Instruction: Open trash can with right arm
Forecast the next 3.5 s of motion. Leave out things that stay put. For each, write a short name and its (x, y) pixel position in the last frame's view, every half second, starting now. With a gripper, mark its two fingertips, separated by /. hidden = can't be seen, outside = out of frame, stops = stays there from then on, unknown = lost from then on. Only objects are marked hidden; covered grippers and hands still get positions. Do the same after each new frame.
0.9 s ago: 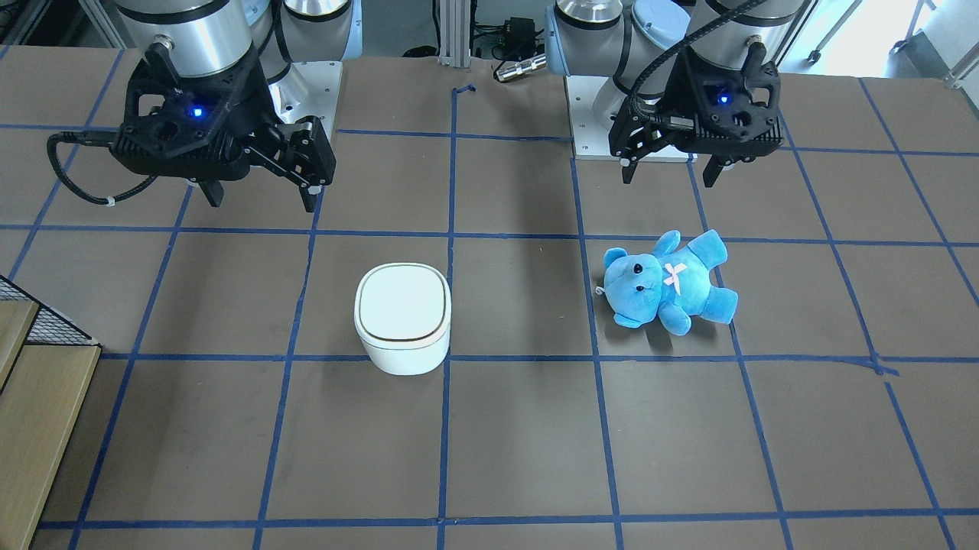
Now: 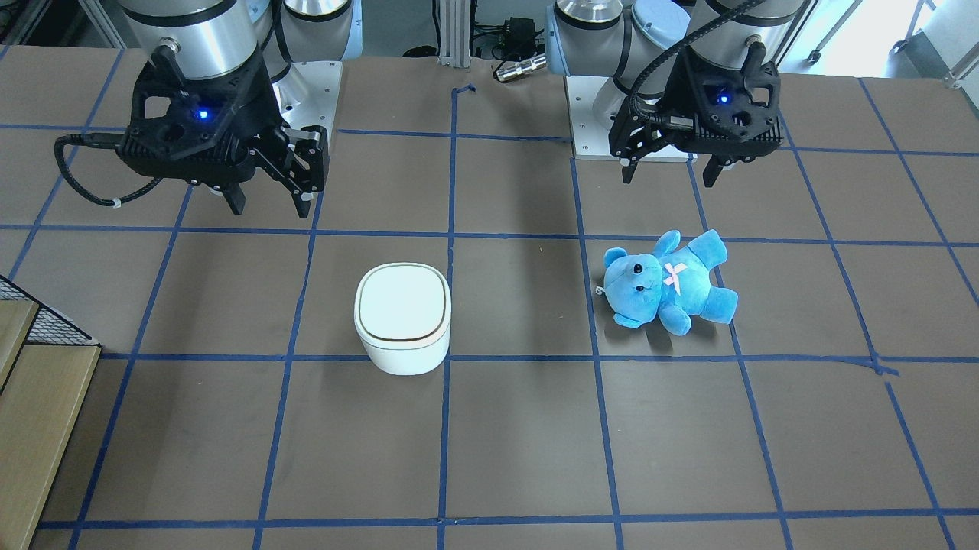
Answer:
white trash can lid: (402, 301) (402, 301) (402, 301) (402, 301) (402, 301) (409, 295) (415, 289) (421, 284)
left gripper: (239, 214)/(303, 217) (335, 255)/(348, 256) (354, 275)/(360, 275) (360, 292)/(366, 292) (366, 309)/(372, 309) (321, 273)/(358, 274) (277, 237)/(344, 240) (239, 206)/(332, 211)

